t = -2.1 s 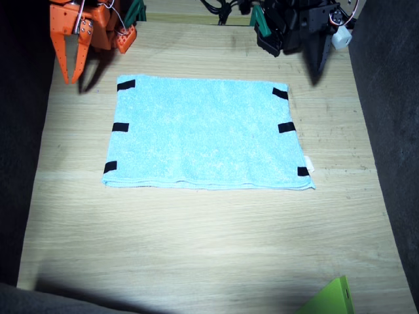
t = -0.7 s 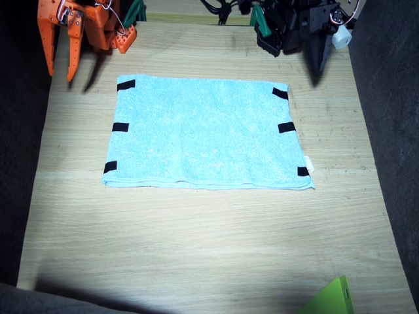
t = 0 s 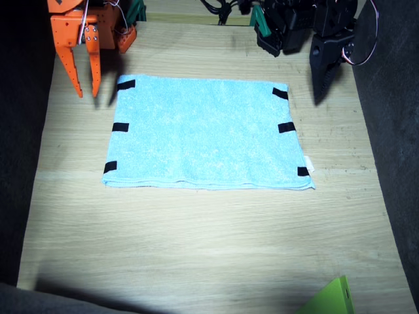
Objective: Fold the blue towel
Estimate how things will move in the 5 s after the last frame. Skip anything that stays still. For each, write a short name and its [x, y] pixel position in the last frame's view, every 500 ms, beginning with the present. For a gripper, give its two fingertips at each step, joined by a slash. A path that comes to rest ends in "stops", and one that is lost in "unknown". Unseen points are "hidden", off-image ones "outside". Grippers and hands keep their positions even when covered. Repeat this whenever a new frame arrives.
left orange gripper: [81, 97]/[94, 97] [101, 112]/[119, 109] [95, 100]/[102, 98] [109, 97]/[136, 91] [105, 113]/[128, 113] [101, 118]/[117, 121] [110, 114]/[124, 115] [113, 114]/[120, 113] [115, 117]/[127, 117] [112, 124]/[124, 124] [115, 121]/[123, 121]
right black gripper: [316, 104]/[319, 102] [306, 121]/[309, 119] [305, 124]/[308, 122] [307, 122]/[310, 119] [309, 121]/[312, 118] [311, 120]/[314, 117] [308, 115]/[311, 112] [307, 112]/[310, 110] stops

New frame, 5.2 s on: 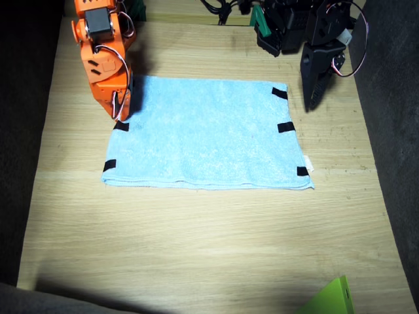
light blue towel with black tape tabs: [206, 134] [209, 133] [213, 133] [221, 133] [230, 134] [238, 132] stops
left orange gripper: [116, 120]/[122, 120] [127, 112]/[134, 111] [139, 103]/[145, 102] [165, 106]/[171, 104] [191, 110]/[196, 106] [213, 109]/[217, 104] [226, 94]/[234, 74] [224, 82]/[236, 66] [203, 90]/[218, 76] [181, 99]/[201, 86] [168, 104]/[190, 93]
right black gripper: [307, 111]/[312, 109] [305, 111]/[310, 109] [304, 111]/[309, 109] [303, 111]/[309, 109] [303, 111]/[308, 109] [302, 111]/[308, 109] [302, 111]/[313, 108] [302, 111]/[318, 107] [298, 117]/[315, 114] [294, 123]/[312, 121] [288, 126]/[307, 125]

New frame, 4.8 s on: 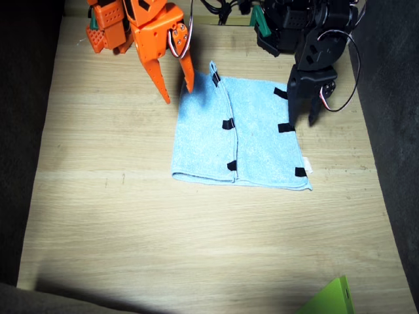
light blue towel with black tape tabs: [238, 132] [238, 132] [238, 132] [237, 132] [244, 137] [244, 143] [241, 139] [231, 135] [223, 134] [217, 135] [219, 136]
left orange gripper: [168, 103]/[191, 92] [167, 105]/[189, 94] [166, 105]/[189, 94] [145, 86]/[166, 80] [130, 82]/[149, 78] [129, 80]/[147, 77] [128, 83]/[146, 80] [128, 84]/[146, 80] [128, 85]/[146, 82] [127, 82]/[145, 79] [131, 83]/[148, 80]
right black gripper: [292, 127]/[311, 126] [281, 126]/[300, 124] [281, 124]/[299, 119] [279, 123]/[286, 119] [290, 127]/[298, 122] [283, 130]/[293, 124] [274, 118]/[283, 114] [259, 106]/[268, 103] [243, 104]/[252, 105] [224, 102]/[231, 106] [233, 102]/[253, 116]

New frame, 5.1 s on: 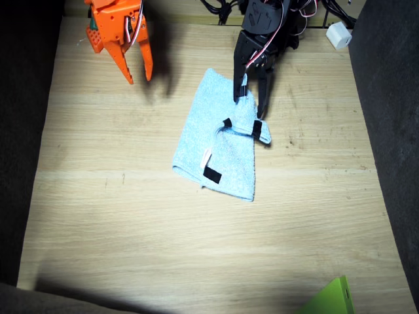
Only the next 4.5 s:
left orange gripper: [132, 83]/[149, 80] [132, 88]/[149, 84] [132, 86]/[149, 82] [130, 74]/[145, 71] [117, 67]/[123, 65] [88, 94]/[91, 91] [75, 100]/[78, 99] [71, 91]/[75, 89] [69, 79]/[72, 78] [68, 79]/[71, 78]
right black gripper: [236, 102]/[260, 118] [232, 107]/[259, 122] [232, 109]/[263, 126] [255, 98]/[289, 110] [290, 90]/[305, 91] [314, 81]/[317, 79] [317, 76]/[320, 75] stops

